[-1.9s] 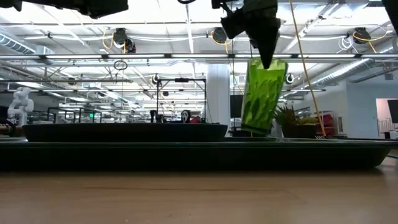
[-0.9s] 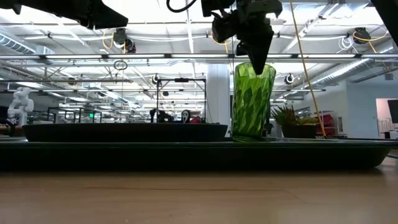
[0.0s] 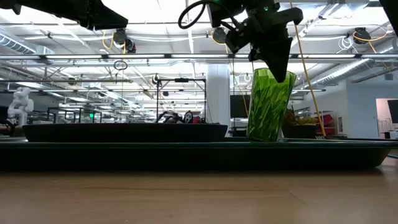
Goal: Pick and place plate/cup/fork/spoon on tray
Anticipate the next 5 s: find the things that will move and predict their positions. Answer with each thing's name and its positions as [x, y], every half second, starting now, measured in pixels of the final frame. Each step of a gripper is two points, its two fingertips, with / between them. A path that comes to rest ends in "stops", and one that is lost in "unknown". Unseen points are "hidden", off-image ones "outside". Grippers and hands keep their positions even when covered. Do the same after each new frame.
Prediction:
green textured cup: [269, 110] [264, 107] [259, 104] [257, 103] [257, 105] [256, 108] [254, 110] [253, 112] stops
robot's right gripper: [280, 85]/[280, 85] [269, 75]/[269, 75] [270, 75]/[270, 75] [270, 74]/[270, 74] [274, 77]/[274, 78] [276, 81]/[274, 84] [274, 83]/[271, 85] [269, 86]/[267, 87] [269, 85]/[268, 86] [264, 60]/[263, 62] [283, 44]/[287, 45]

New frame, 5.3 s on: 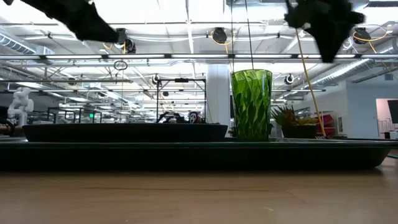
dark round plate: [126, 138] [126, 138] [126, 138] [126, 138] [126, 138] [147, 138] [165, 139] [170, 139] [181, 139] [184, 139] [177, 139]
robot's left gripper: [119, 44]/[120, 39] [114, 82]/[113, 75] [102, 104]/[99, 99] [76, 121]/[68, 117] [49, 135]/[25, 133] [75, 137]/[57, 136] [93, 132]/[80, 132] [63, 131]/[39, 124] [89, 142]/[73, 140] [103, 145]/[92, 145] [85, 145]/[70, 151]
robot's right gripper: [326, 64]/[331, 64] [368, 88]/[374, 87] [373, 92]/[379, 91] [374, 91]/[378, 90] [377, 90]/[382, 89] [376, 90]/[381, 89] [379, 89]/[384, 89] [382, 88]/[387, 88] [384, 88]/[390, 88] [387, 87]/[393, 88] [382, 97]/[389, 95]

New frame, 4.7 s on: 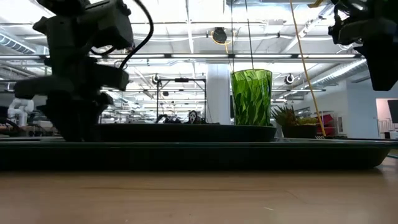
green textured cup: [252, 113] [250, 113] [255, 113] [258, 113] [258, 113] [258, 113] [259, 113] [260, 113] [262, 113] stops
dark round plate: [184, 139] [173, 139] [183, 139] [188, 139] [190, 139] [192, 139] [192, 139] [193, 139] [196, 139] [200, 139] [202, 139]
dark green tray: [188, 154] [177, 154] [185, 153] [189, 153] [192, 153] [193, 154] [193, 153] [193, 153] [195, 153] [198, 154] [200, 154]
robot's left gripper: [93, 147]/[79, 150] [90, 145]/[77, 150] [96, 145]/[85, 149] [92, 148]/[78, 149] [86, 150]/[71, 152] [81, 153]/[65, 152] [88, 152]/[73, 152] [95, 144]/[80, 143] [88, 149]/[72, 148] [90, 151]/[74, 148] [91, 151]/[76, 149]
robot's right gripper: [377, 88]/[383, 88] [387, 99]/[394, 97] [387, 99]/[394, 97] stops

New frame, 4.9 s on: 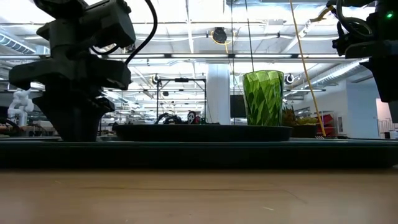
robot's left gripper: [91, 151]/[76, 149] [93, 150]/[78, 150] [96, 150]/[82, 149] [92, 151]/[76, 149] [95, 150]/[80, 149] [98, 150]/[83, 150] [100, 149]/[87, 149] [104, 148]/[91, 150] [116, 136]/[105, 139] [121, 96]/[115, 101] [123, 82]/[120, 85]
robot's right gripper: [385, 100]/[391, 98] [386, 100]/[393, 98] [387, 100]/[394, 99] [388, 100]/[394, 99] [387, 100]/[394, 99] [386, 100]/[392, 99] [386, 100]/[392, 99] [386, 100]/[392, 99] [385, 100]/[391, 99] [373, 99]/[378, 98] [373, 107]/[379, 104]

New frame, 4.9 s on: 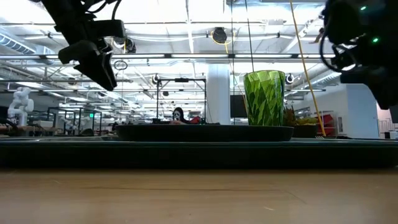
robot's left gripper: [116, 87]/[112, 90] [139, 41]/[136, 37] [143, 18]/[143, 18] [138, 25]/[138, 24] [139, 24]/[138, 23] [139, 24]/[138, 24] [138, 25]/[138, 25] [134, 35]/[134, 34] [134, 35]/[133, 34] [128, 54]/[127, 54] [127, 55]/[127, 54]
robot's right gripper: [384, 107]/[390, 104] [356, 102]/[362, 100] [344, 110]/[351, 109] [355, 143]/[367, 142] [345, 132]/[357, 132] [334, 127]/[346, 127] [322, 125]/[335, 126] [332, 129]/[346, 130] [337, 135]/[351, 136] [333, 144]/[347, 145] [343, 150]/[347, 150]

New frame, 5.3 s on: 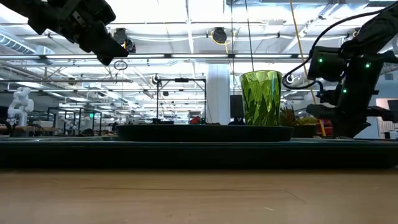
pink-handled fork: [347, 144] [326, 118] [298, 67] hidden hidden [157, 18] [127, 52] [100, 94] [98, 99] [86, 113] [85, 117]
robot's left gripper: [127, 54]/[127, 54] [130, 51]/[130, 50] [128, 47]/[128, 45] [133, 51]/[133, 50] [127, 46]/[127, 46] [114, 27]/[115, 27] [114, 24]/[114, 24] [103, 14]/[103, 14] stops
robot's right gripper: [335, 144]/[336, 144] [308, 114]/[309, 115] [290, 63]/[290, 63] outside outside [155, 20]/[157, 22] [127, 59]/[128, 61] [106, 86]/[107, 87] [106, 89]/[107, 90] [94, 106]/[96, 108] [91, 106]/[95, 111]

